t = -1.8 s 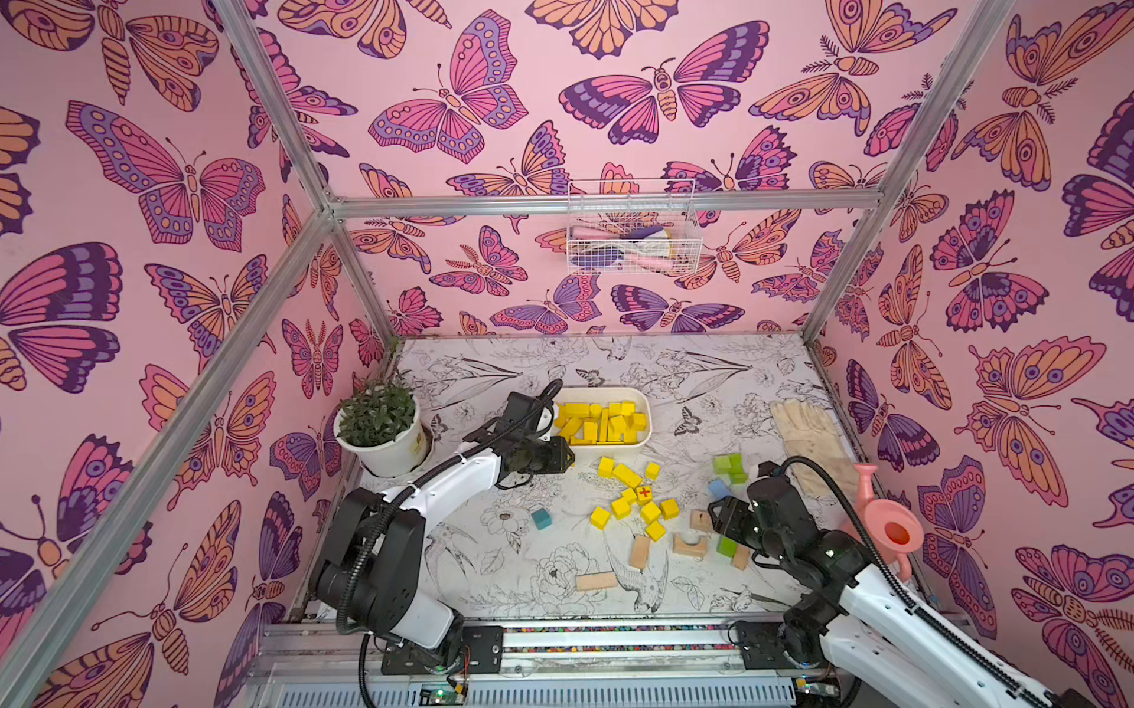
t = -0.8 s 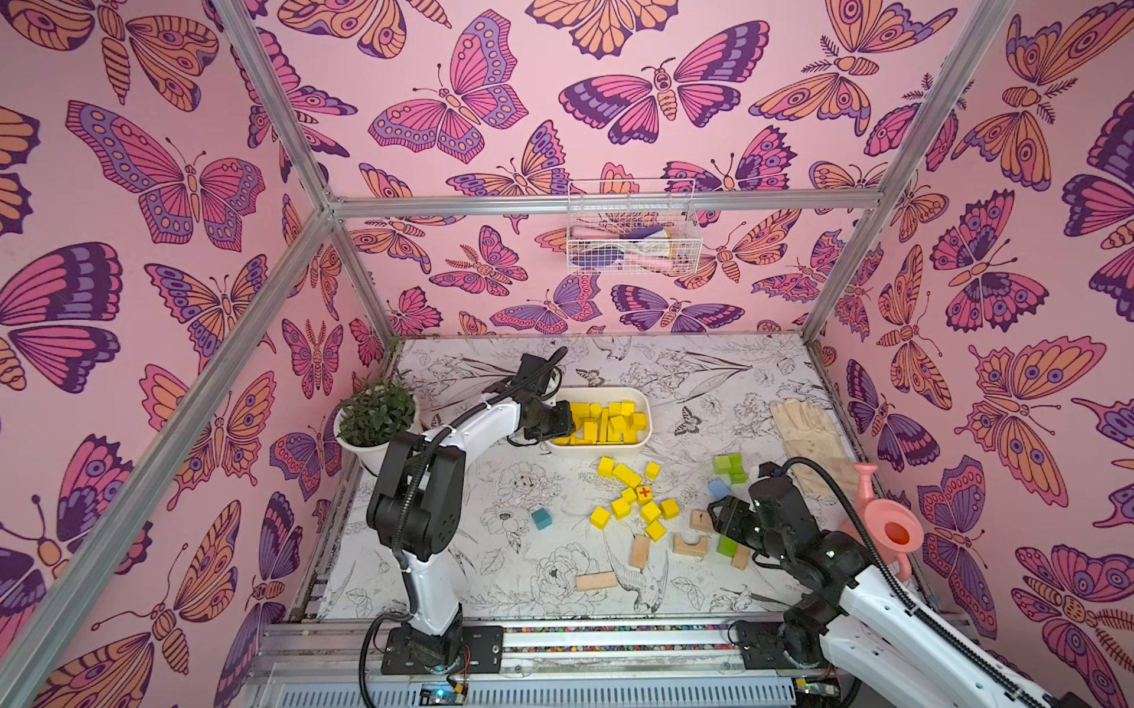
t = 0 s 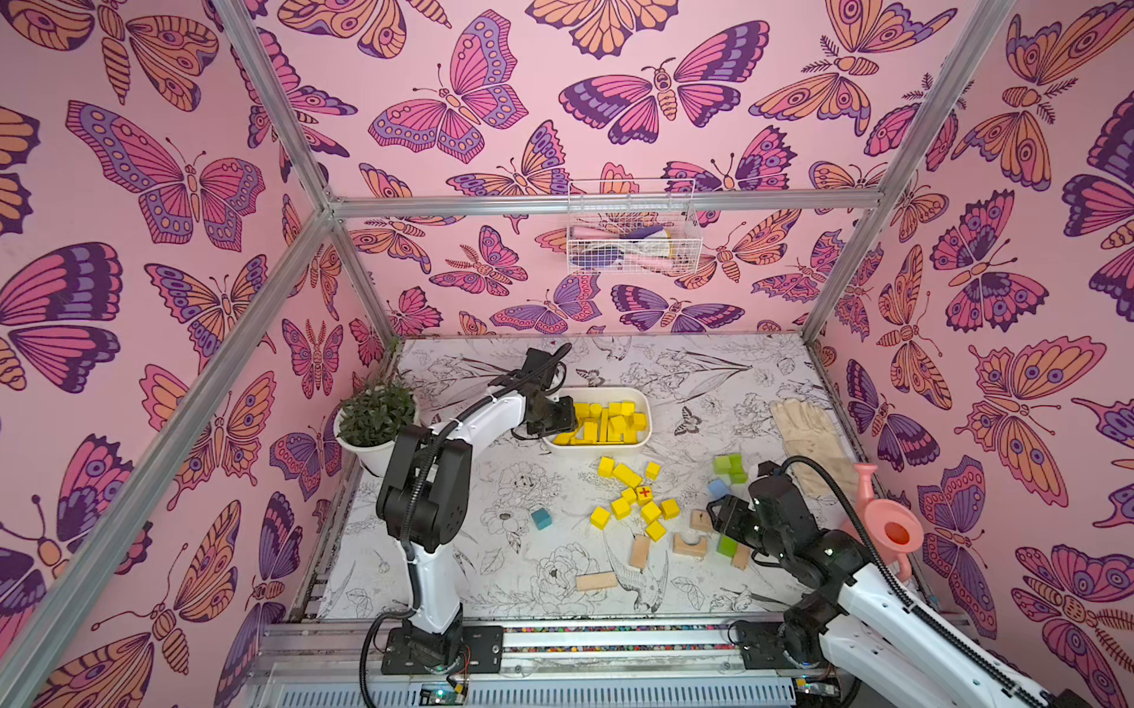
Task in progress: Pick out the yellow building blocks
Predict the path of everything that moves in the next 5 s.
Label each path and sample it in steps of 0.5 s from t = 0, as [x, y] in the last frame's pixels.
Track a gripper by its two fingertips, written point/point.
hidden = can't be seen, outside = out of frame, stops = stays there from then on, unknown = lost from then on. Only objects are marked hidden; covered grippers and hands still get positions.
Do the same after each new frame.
robot's left gripper: [565, 429]/[580, 426] [563, 454]/[579, 453] [534, 472]/[553, 472] stops
robot's right gripper: [708, 507]/[729, 517] [707, 508]/[729, 518] [689, 513]/[712, 520] [672, 512]/[695, 516] [661, 512]/[683, 513] [660, 512]/[679, 513] [663, 512]/[677, 513] [662, 510]/[675, 512] [663, 509]/[680, 510] [661, 506]/[677, 507] [659, 502]/[673, 503]

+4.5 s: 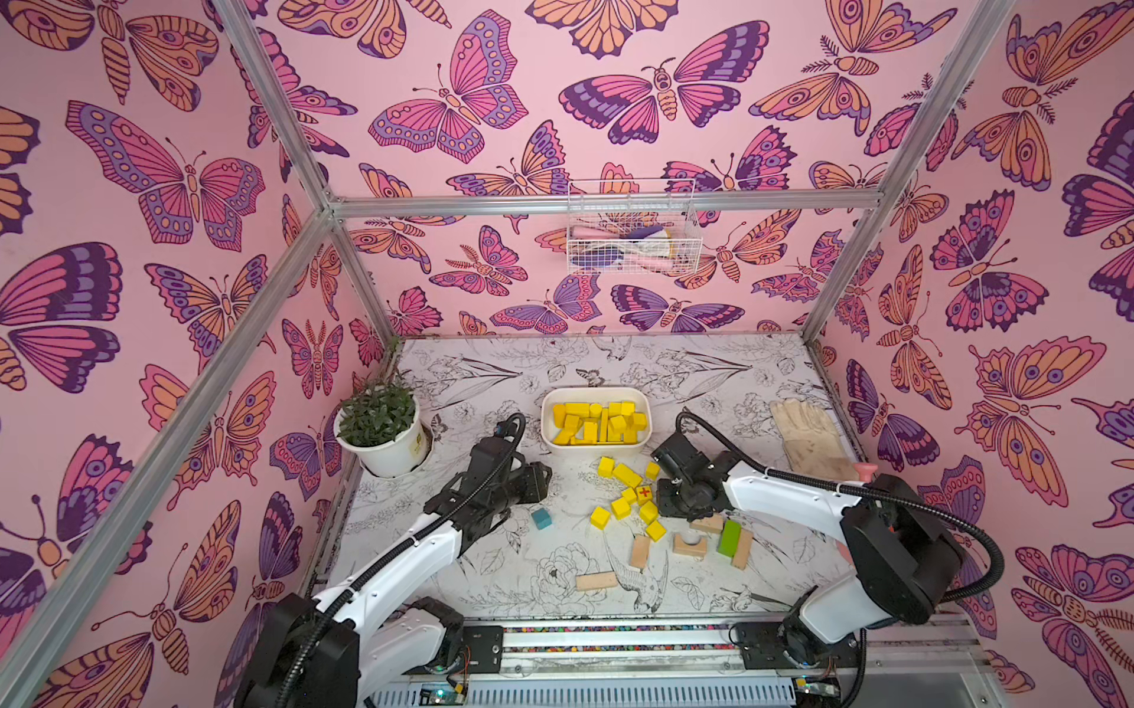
robot's right gripper: [661, 506]/[677, 507] [659, 502]/[673, 503] [659, 494]/[672, 494] [642, 406]/[655, 407] [587, 415]/[598, 418] [551, 414]/[560, 418] [551, 418]/[560, 421] [549, 418]/[559, 421] [548, 419]/[562, 423] [567, 427]/[581, 431] [634, 476]/[649, 479]

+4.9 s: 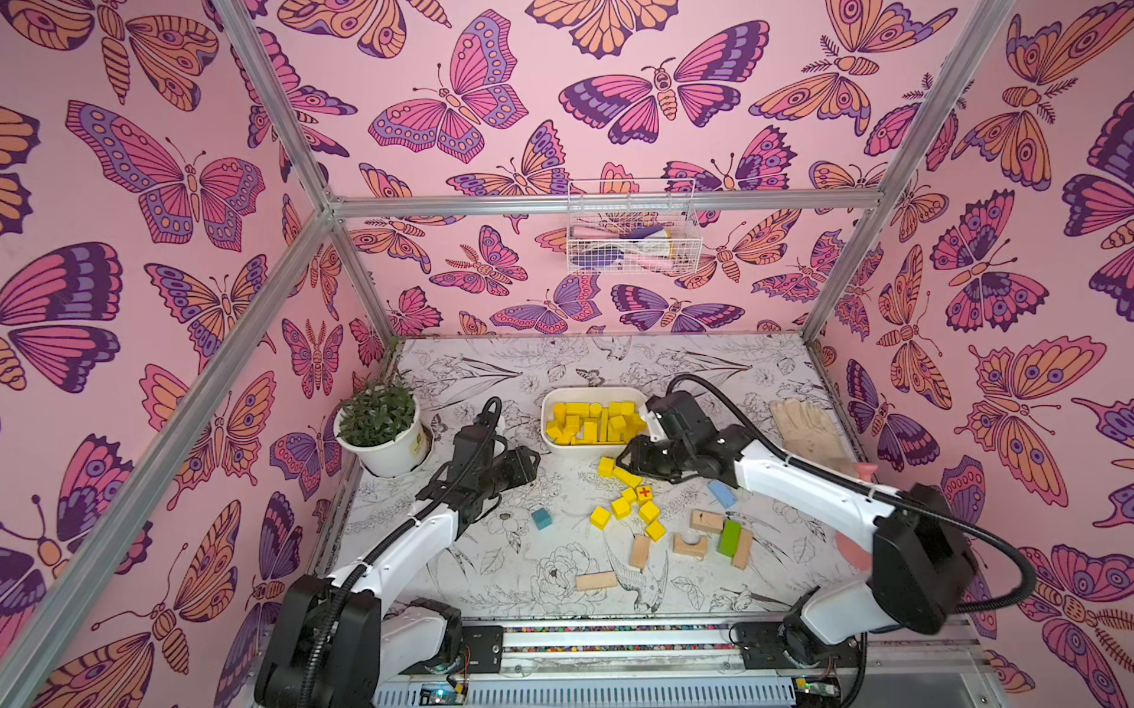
robot's left gripper: [520, 463]/[539, 456] [560, 474]/[585, 478] [573, 480]/[598, 489] [578, 499]/[602, 507] [591, 507]/[613, 516] [594, 512]/[615, 521] [594, 513]/[613, 521] [594, 513]/[611, 521] [596, 514]/[608, 520] [589, 502]/[601, 507] [596, 431]/[610, 434]
robot's right gripper: [617, 462]/[631, 465] [688, 522]/[705, 525] [689, 515]/[707, 520] stops

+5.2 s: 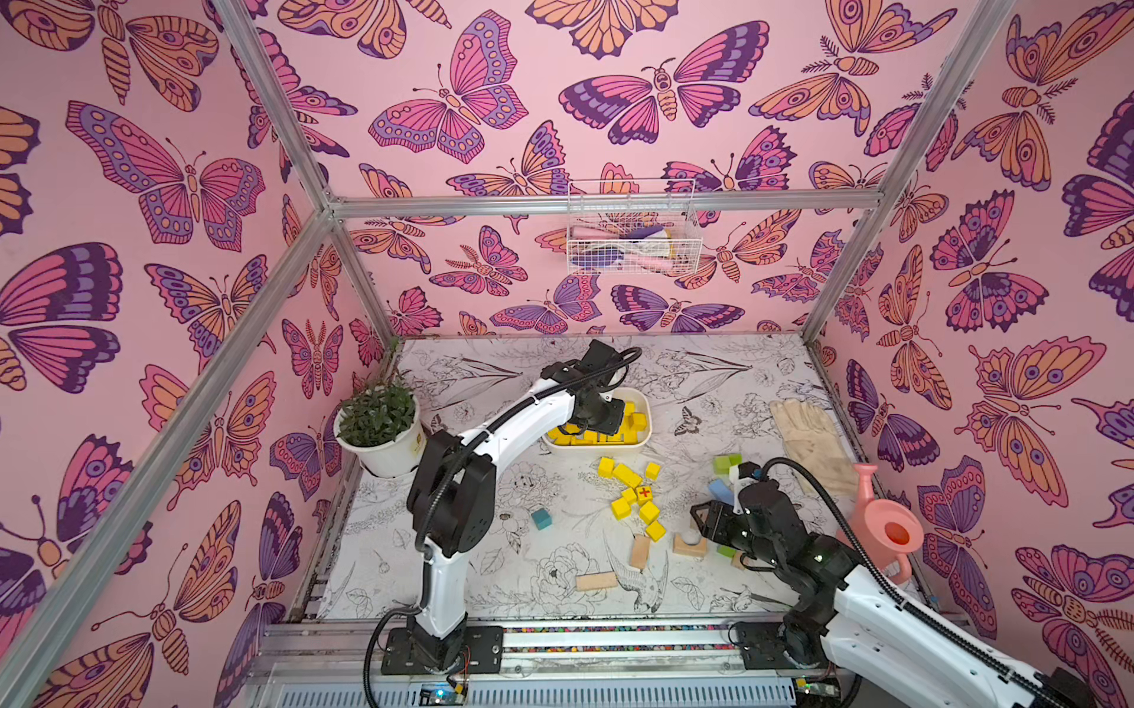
robot's left gripper: [605, 423]/[618, 426] [617, 424]/[631, 427] [623, 429]/[640, 433] [609, 441]/[627, 446] [570, 470]/[589, 475] [553, 484]/[573, 486] stops
robot's right gripper: [691, 510]/[708, 516] [693, 511]/[710, 517] [693, 512]/[710, 518] [693, 512]/[710, 519] [687, 517]/[703, 523] [664, 517]/[681, 519] [644, 511]/[665, 512] [637, 513]/[658, 513] stops

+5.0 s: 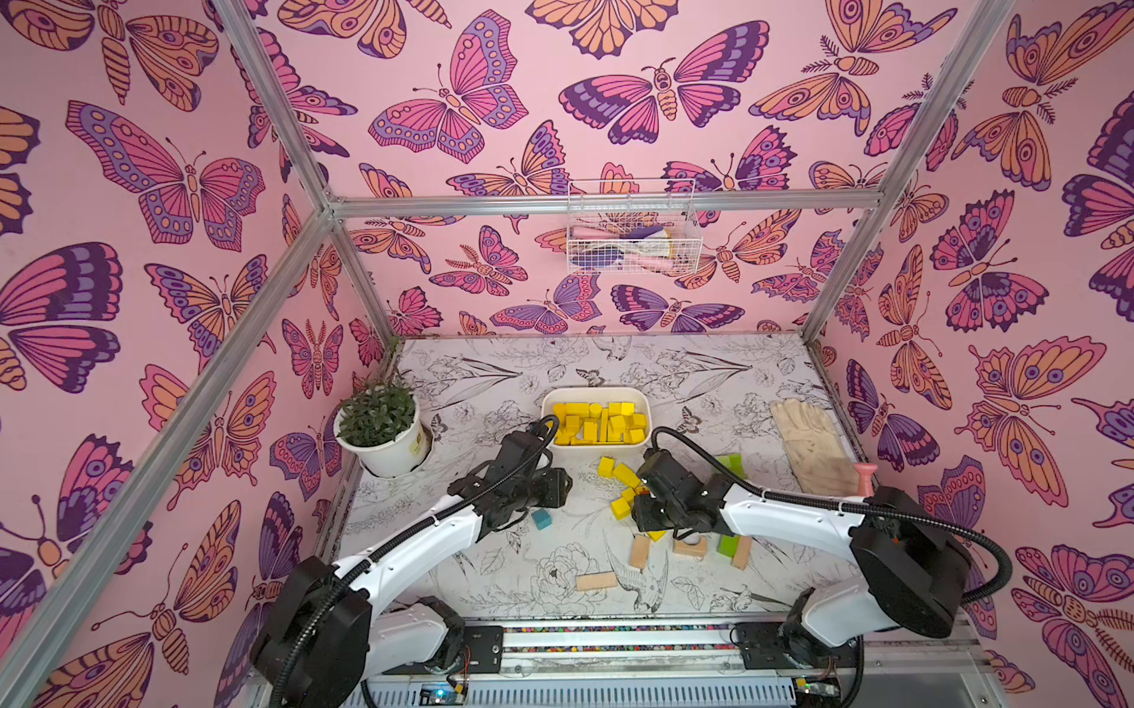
robot's right gripper: [633, 515]/[652, 513] [635, 517]/[651, 515] [635, 516]/[649, 515] [641, 512]/[654, 511] [646, 508]/[659, 507] [632, 462]/[645, 460] [600, 438]/[612, 436] [600, 437]/[612, 435] [604, 437]/[619, 435] [603, 440]/[621, 437] [623, 436]/[642, 434]

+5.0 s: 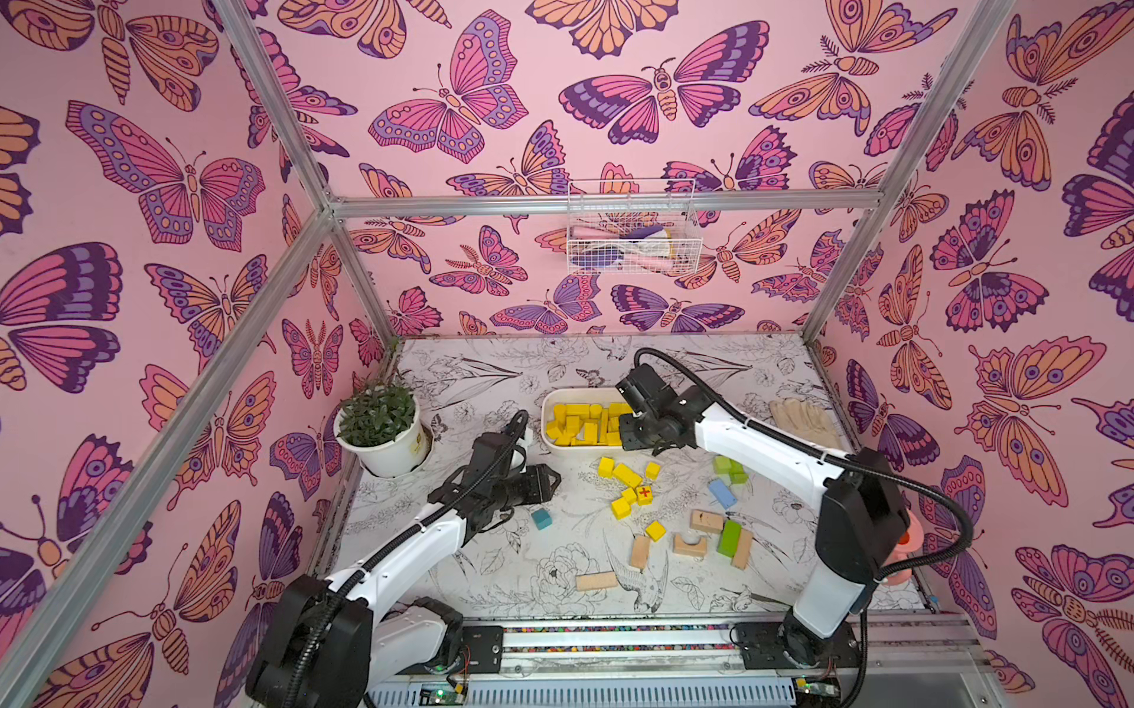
robot's left gripper: [543, 480]/[560, 478] [543, 482]/[560, 480] [549, 482]/[568, 480] [587, 477]/[607, 478] [597, 471]/[618, 474] [599, 469]/[621, 472] [602, 470]/[622, 473] [605, 471]/[618, 472] [592, 486]/[604, 489] [575, 486]/[588, 490] [565, 456]/[577, 457]
robot's right gripper: [623, 436]/[642, 434] [655, 475]/[674, 473] [666, 480]/[685, 480] [670, 472]/[689, 474] [672, 473]/[690, 476] stops

